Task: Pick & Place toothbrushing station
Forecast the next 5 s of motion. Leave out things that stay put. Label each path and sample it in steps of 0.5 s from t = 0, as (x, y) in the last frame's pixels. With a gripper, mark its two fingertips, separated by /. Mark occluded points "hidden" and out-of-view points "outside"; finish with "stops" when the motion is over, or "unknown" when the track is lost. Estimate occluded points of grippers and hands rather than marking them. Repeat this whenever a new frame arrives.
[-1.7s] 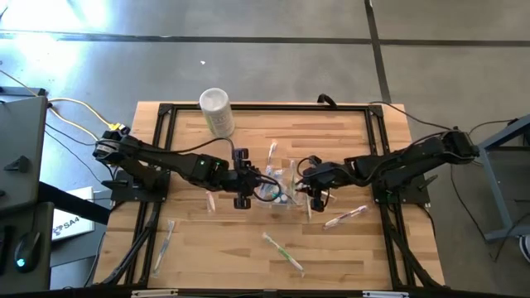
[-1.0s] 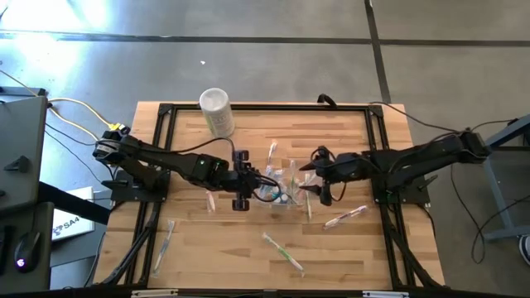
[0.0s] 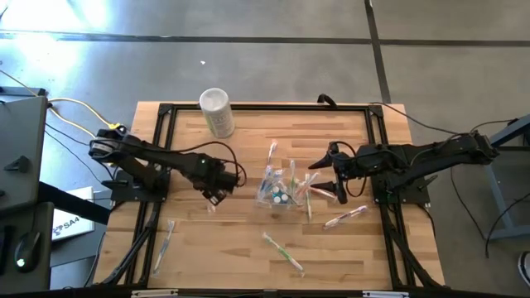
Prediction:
wrapped pink toothbrush: (209, 193) (209, 193) (208, 193) (208, 193) (209, 193) (210, 193) (211, 192) (212, 188) (213, 184) (215, 180) (219, 172)
robot's left gripper: (200, 180)/(207, 187) (199, 178)/(207, 183) (206, 178)/(214, 181) (205, 178)/(214, 180) (194, 177)/(203, 179) (197, 182)/(206, 183) (202, 181)/(211, 183) (208, 177)/(212, 179) (217, 175)/(217, 175) (218, 166)/(218, 166) (226, 162)/(226, 162)
robot's right gripper: (310, 185)/(308, 169) (311, 187)/(309, 171) (313, 190)/(311, 175) (314, 191)/(312, 176) (314, 191)/(312, 176) (314, 191)/(312, 176) (314, 191)/(312, 176) (314, 191)/(312, 176) (315, 193)/(313, 178) (314, 197)/(314, 183) (315, 190)/(318, 177)

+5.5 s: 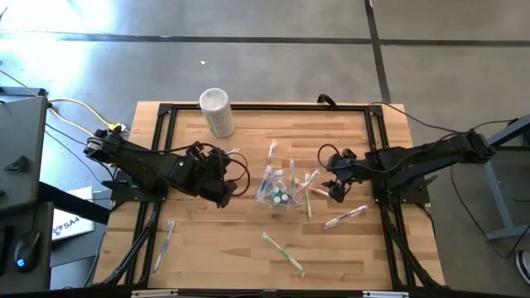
wrapped pink toothbrush: (222, 166) (252, 177) (265, 183) stops
robot's left gripper: (224, 159)/(224, 159) (260, 182)/(260, 182) (275, 184)/(275, 184) (266, 182)/(266, 182) (264, 176)/(264, 176) (266, 181)/(266, 181) (262, 182)/(262, 182) (261, 184)/(261, 184) (262, 183)/(262, 185) (261, 183)/(261, 191) (254, 172)/(254, 181)
robot's right gripper: (322, 184)/(327, 171) (326, 175)/(330, 162) (330, 181)/(334, 166) (330, 186)/(334, 171) (330, 183)/(334, 168) stops

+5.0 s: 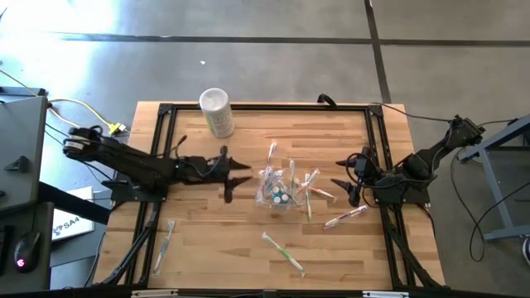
wrapped blue toothbrush: (270, 158) (270, 158) (270, 158) (270, 158) (270, 158) (270, 158) (268, 158) (266, 158) (261, 157) (256, 151) (253, 150)
robot's left gripper: (253, 169)/(254, 178) (238, 133)/(243, 140) (250, 131)/(255, 135) (261, 143)/(266, 148) (264, 148)/(270, 156) (264, 154)/(273, 164) (261, 160)/(271, 169) (250, 162)/(258, 170) (249, 166)/(249, 167) (247, 149)/(248, 149) (231, 138)/(231, 138)

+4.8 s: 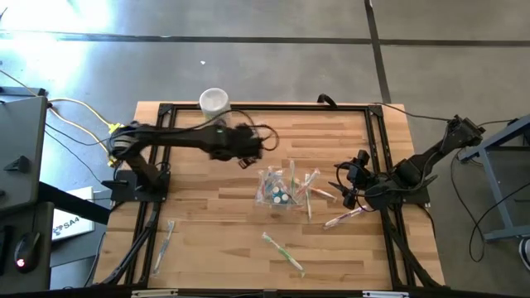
wrapped blue toothbrush: (253, 144) (253, 161) (261, 179) (262, 186) (266, 187) stops
robot's left gripper: (237, 139)/(237, 140) (242, 163)/(243, 163) (267, 189)/(267, 190) (259, 189)/(259, 190) (264, 190)/(263, 190) (263, 194)/(263, 194) (263, 193)/(263, 196) (264, 192)/(262, 199) (264, 190)/(262, 197) (261, 189)/(259, 197) (257, 187)/(255, 195)
robot's right gripper: (328, 182)/(334, 167) (329, 181)/(334, 166) (328, 183)/(333, 168) (326, 182)/(332, 167) (327, 181)/(333, 166) (327, 181)/(333, 166) (327, 181)/(333, 166) (327, 181)/(333, 166) (327, 181)/(333, 166) (336, 205)/(337, 190) (347, 213)/(349, 199)

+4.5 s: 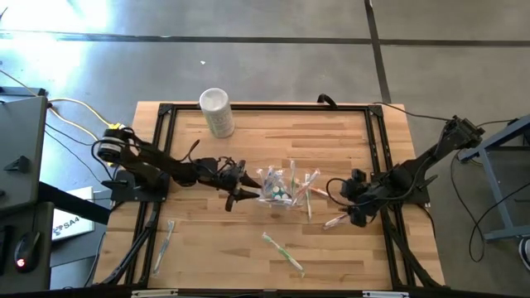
wrapped purple toothbrush: (345, 217) (345, 217) (345, 217) (346, 215) (347, 214) (345, 213) (339, 214) (333, 215) (325, 213) (314, 204) (302, 195)
robot's left gripper: (261, 189)/(259, 197) (257, 187)/(255, 195) (256, 188)/(254, 196) (256, 188)/(254, 196) (257, 187)/(255, 195) (258, 187)/(255, 195) (258, 187)/(255, 196) (264, 205)/(260, 216) (280, 192)/(278, 203) (285, 200)/(283, 204) (294, 207)/(293, 206)
robot's right gripper: (338, 208)/(339, 194) (347, 214)/(349, 199) (345, 217)/(346, 202) (339, 226)/(339, 212) (339, 218)/(339, 209) (341, 208)/(341, 207) (338, 201)/(338, 201) (329, 201)/(329, 200) (330, 231)/(330, 229) (318, 221)/(318, 219) (300, 200)/(300, 199)

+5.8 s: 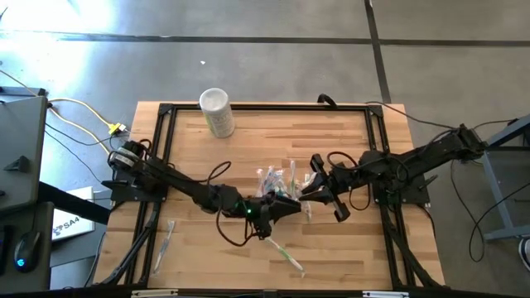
wrapped purple toothbrush: (303, 193) (304, 194) (301, 190) (301, 190) (300, 190) (300, 190) (301, 192) (307, 194) (308, 192) (306, 187) (304, 182)
robot's left gripper: (302, 211)/(302, 207) (304, 209)/(303, 204) (312, 207)/(311, 202) (312, 204)/(310, 199) (309, 202)/(307, 196) (314, 198)/(312, 192) (313, 199)/(311, 191) (311, 199)/(310, 192) (312, 195)/(312, 188) (315, 190)/(315, 184) (318, 189)/(318, 182)
robot's right gripper: (299, 198)/(298, 197) (299, 199)/(299, 198) (298, 196)/(297, 195) (298, 198)/(297, 197) (298, 198)/(298, 197) (298, 198)/(298, 197) (298, 200)/(298, 199) (303, 197)/(302, 195) (307, 187)/(306, 186) (305, 184)/(304, 183) (301, 182)/(300, 181)

